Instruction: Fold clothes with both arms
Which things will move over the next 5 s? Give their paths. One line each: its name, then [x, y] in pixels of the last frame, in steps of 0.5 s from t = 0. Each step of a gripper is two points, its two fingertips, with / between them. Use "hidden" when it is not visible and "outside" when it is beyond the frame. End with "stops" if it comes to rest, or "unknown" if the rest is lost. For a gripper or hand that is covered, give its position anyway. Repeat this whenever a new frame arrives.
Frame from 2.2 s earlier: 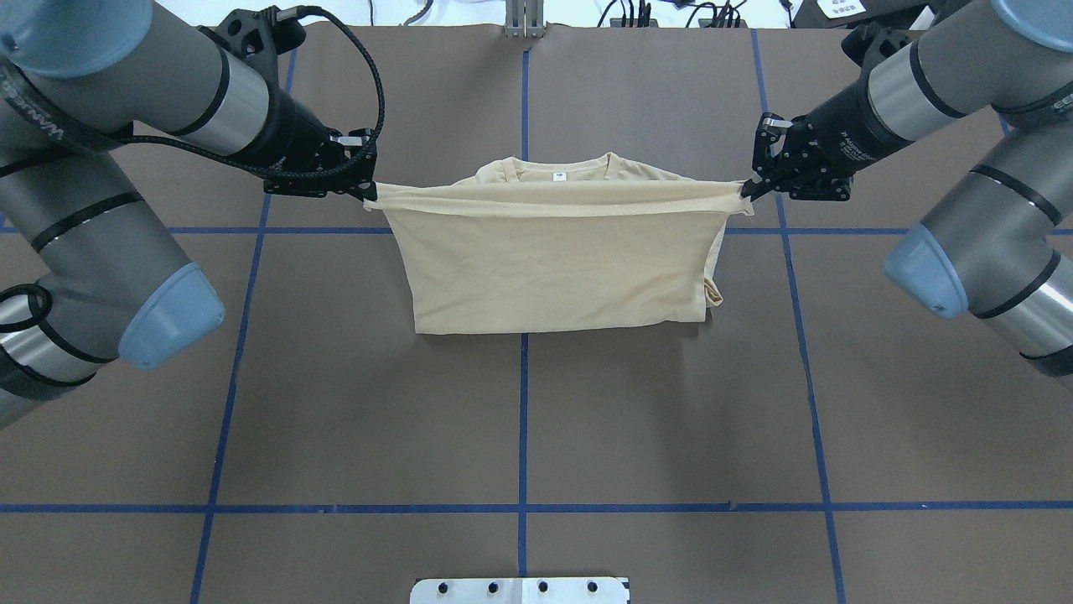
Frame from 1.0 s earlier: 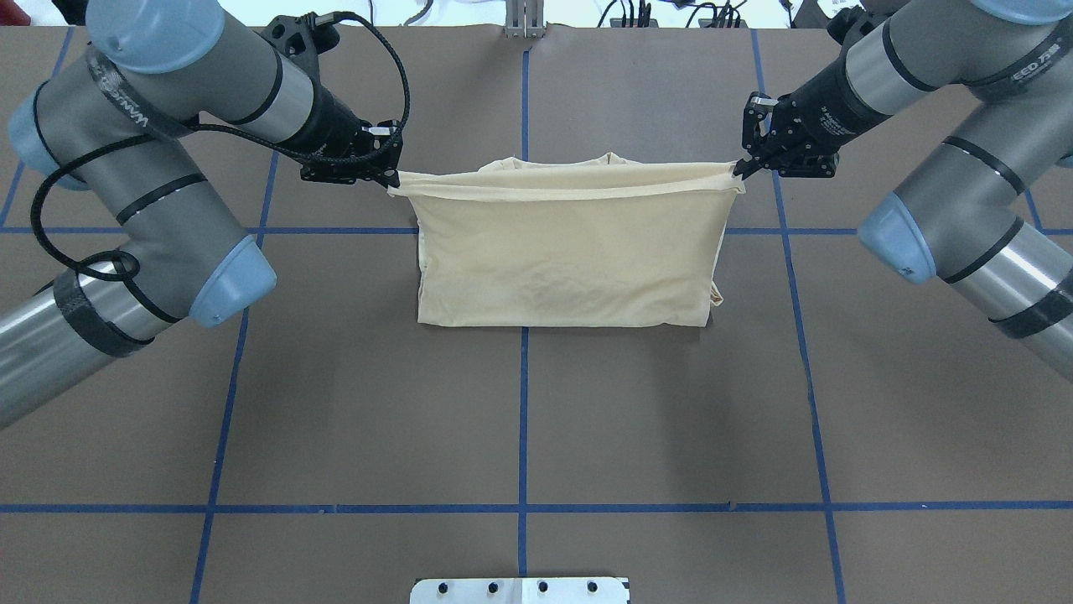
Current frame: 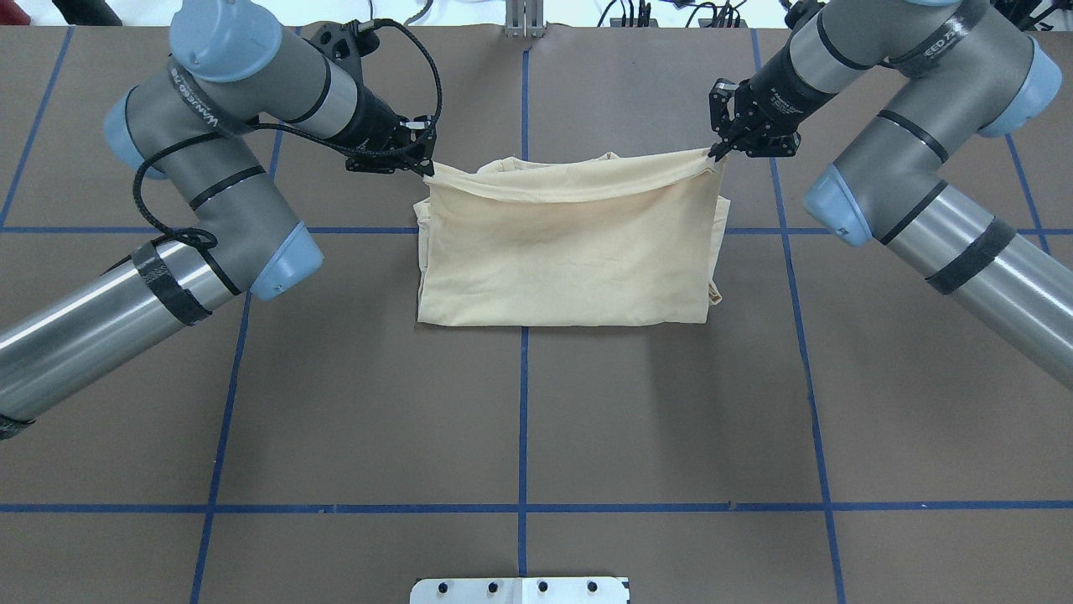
robot's left gripper: [436, 166]/[438, 165] [450, 163]/[451, 162] [443, 164]/[444, 164] [432, 170]/[433, 169] [430, 171]/[431, 170] [434, 169]/[435, 168] [444, 164]/[446, 163] [438, 165]/[455, 158] [412, 158]/[465, 137] [398, 161]/[453, 139] [394, 163]/[449, 141]
robot's right gripper: [711, 153]/[712, 153] [709, 152]/[710, 152] [693, 156]/[693, 156] [703, 163]/[703, 163] [706, 165]/[707, 165] [706, 165]/[706, 165] [701, 161]/[701, 161] [696, 152]/[711, 161] [682, 133]/[729, 164] [690, 176]/[740, 206] [675, 264]/[728, 288]

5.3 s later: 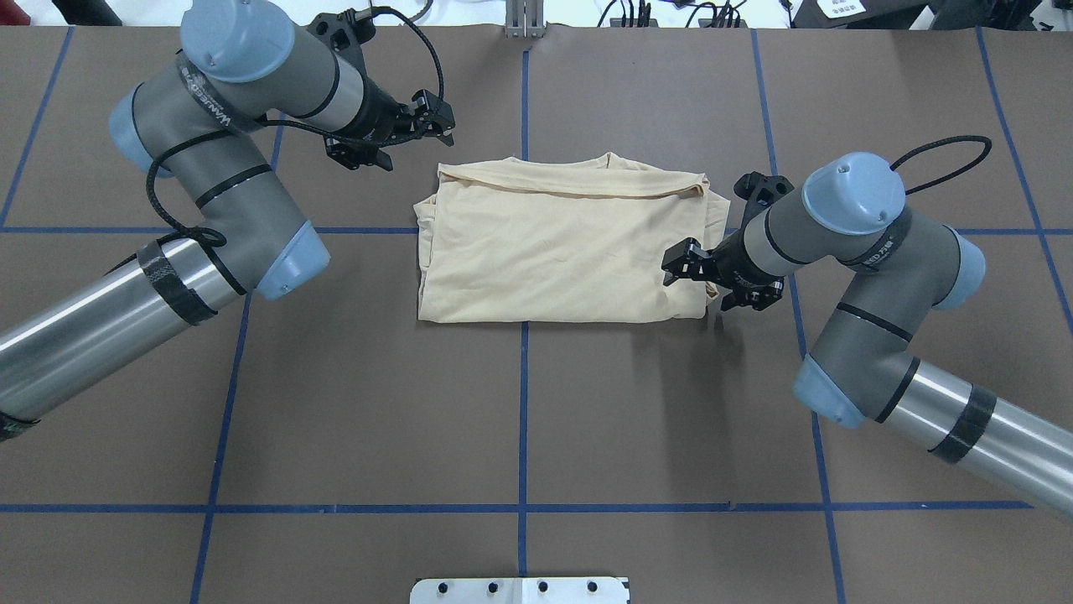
cream shirt: [568, 242] [568, 242] [568, 243] [561, 254] [559, 262] [557, 270] stops
robot's left gripper: [393, 163]/[449, 141] [393, 163]/[449, 141] [392, 163]/[448, 141] [390, 163]/[446, 141] [391, 162]/[446, 140] [392, 162]/[448, 140] [385, 165]/[441, 143] [356, 199]/[409, 179] [385, 268]/[438, 249] [390, 294]/[442, 277] [386, 298]/[437, 281]
robot's right gripper: [668, 282]/[721, 304] [675, 289]/[716, 306] [690, 299]/[692, 300] [663, 333]/[665, 334] [635, 374]/[638, 375] [636, 376]/[638, 377] [623, 357]/[662, 375] [638, 297]/[693, 328] [652, 268]/[705, 299] stops

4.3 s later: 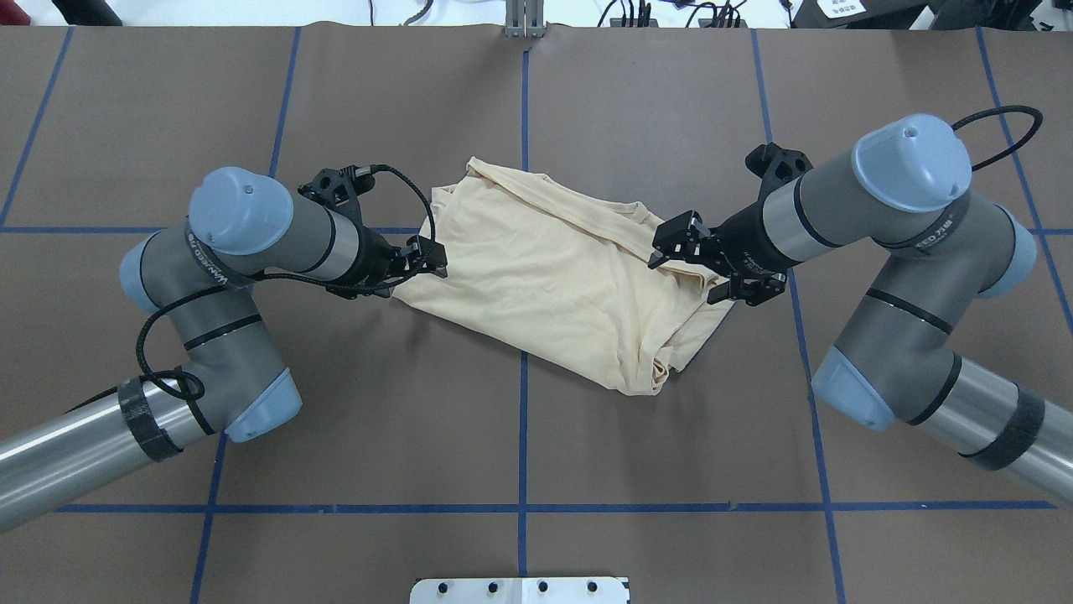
cream shirt: [555, 277] [555, 277] [555, 277] [555, 276] [555, 275] [555, 274] [537, 254] [522, 230] [515, 216] stops
robot's left gripper: [391, 288]/[443, 271] [388, 296]/[440, 279] [388, 298]/[436, 283] [398, 297]/[432, 286] [415, 285]/[416, 285] [397, 247]/[399, 247] [402, 171]/[403, 170] [422, 113]/[423, 113] [412, 76]/[425, 69] [366, 69]/[416, 46] [334, 119]/[384, 97]
robot's right gripper: [652, 264]/[706, 296] [651, 262]/[705, 294] [652, 260]/[706, 292] [653, 257]/[707, 290] [655, 256]/[708, 288] [657, 251]/[711, 284] [659, 249]/[713, 282] [663, 248]/[717, 281] [660, 251]/[713, 283] [632, 247]/[688, 275] [582, 247]/[645, 249]

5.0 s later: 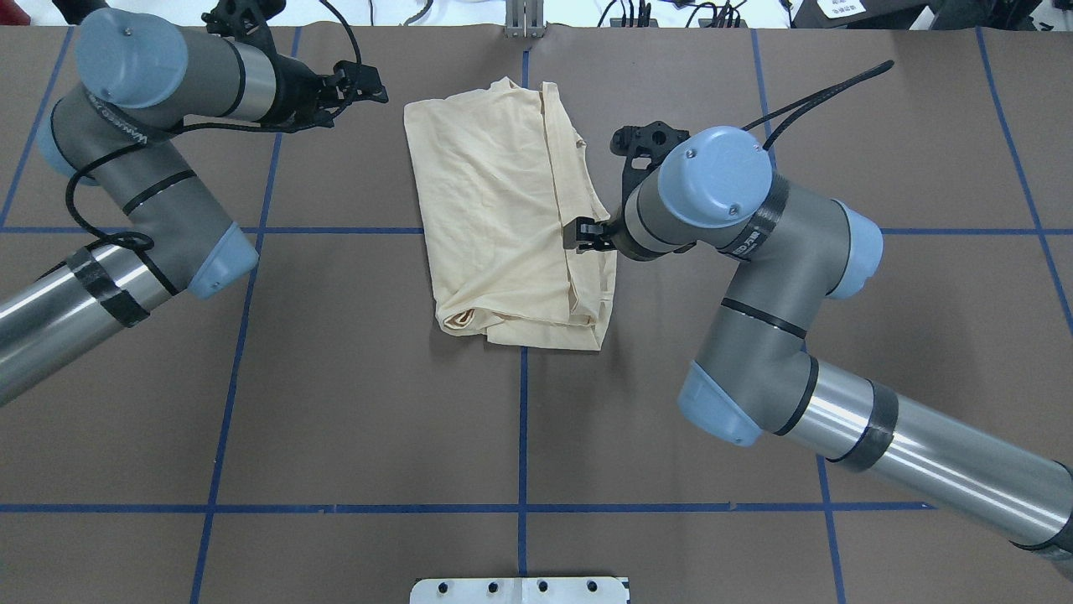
robot's left gripper: [334, 120]/[384, 98] [329, 132]/[380, 110] [332, 134]/[384, 111] [334, 137]/[385, 114] [338, 137]/[389, 115] stops
robot's right gripper: [581, 248]/[644, 249] [558, 289]/[616, 274] [562, 298]/[616, 284] [574, 292]/[628, 278] [598, 279]/[655, 267] [634, 244]/[692, 233] [570, 212]/[628, 199] [545, 226]/[598, 211] [555, 239]/[582, 231] [563, 247]/[584, 241] [582, 243]/[583, 242]

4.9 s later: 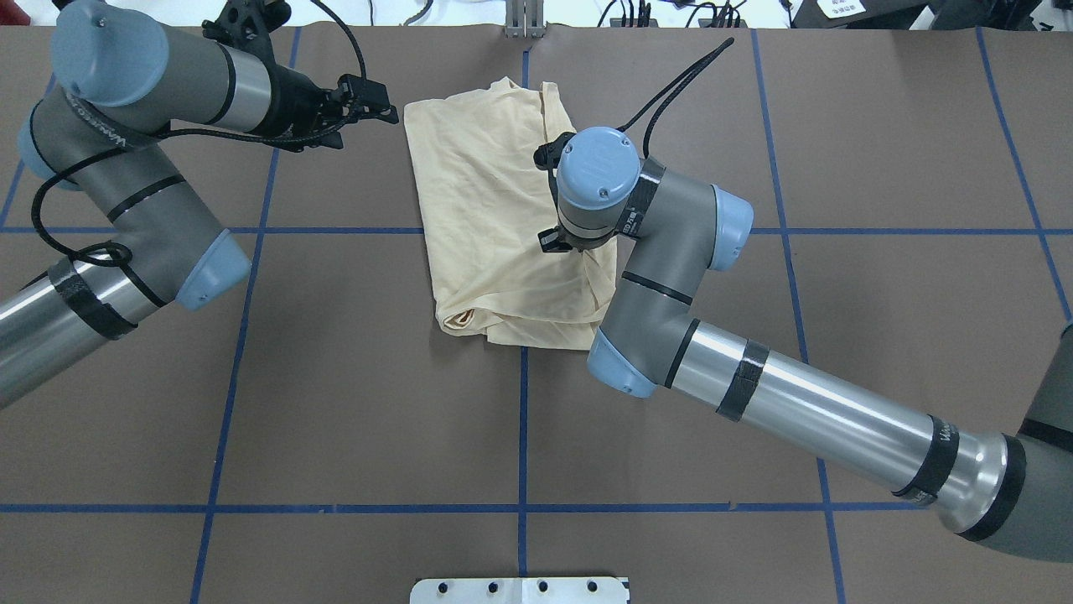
robot's left gripper: [344, 140]/[395, 117] [344, 140]/[395, 118] [344, 141]/[395, 118] [345, 141]/[396, 118] [345, 137]/[396, 115] [346, 121]/[398, 101] [350, 116]/[403, 96] [353, 116]/[405, 96] [353, 117]/[406, 96] [354, 118]/[407, 97] [372, 140]/[424, 113]
robot's right gripper: [580, 246]/[583, 245] [599, 234]/[599, 234] [628, 242]/[638, 239] [606, 236]/[654, 226] [577, 194]/[634, 182] [550, 176]/[604, 164] [558, 178]/[611, 164] [584, 167]/[636, 151] [601, 158]/[653, 142] [626, 142]/[678, 124] [604, 130]/[659, 116]

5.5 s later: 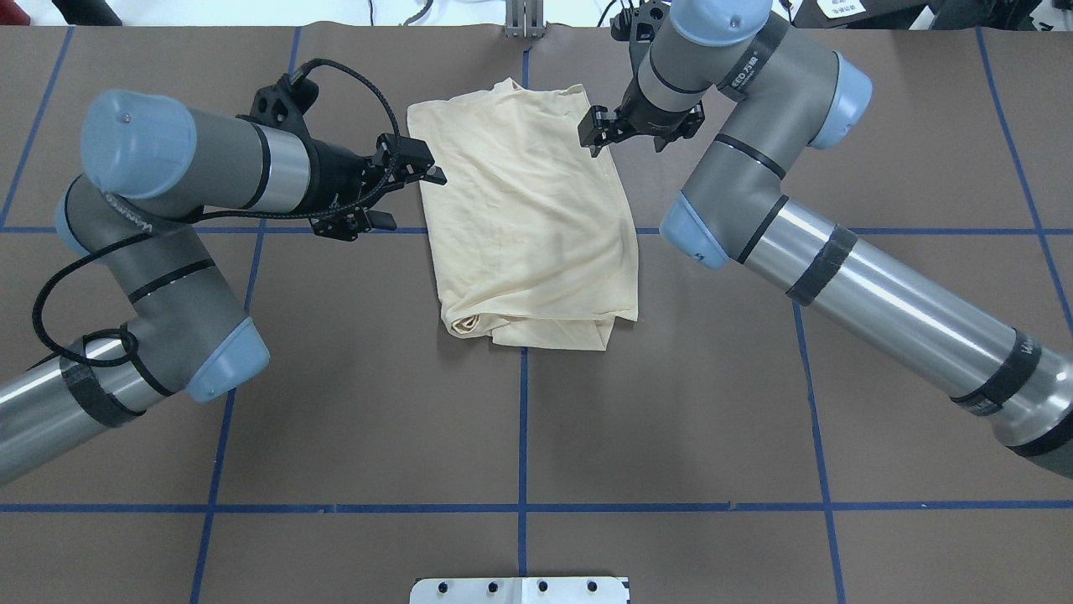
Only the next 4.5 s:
robot's left gripper: [397, 222]/[442, 181] [415, 323]/[456, 278] [429, 370]/[469, 328] [431, 368]/[470, 326] [435, 348]/[473, 306] [446, 344]/[483, 302] [448, 342]/[481, 304] [455, 334]/[475, 311] [466, 325]/[469, 321] [466, 322]/[468, 320]
robot's right gripper: [595, 151]/[654, 146] [601, 165]/[662, 167] stops

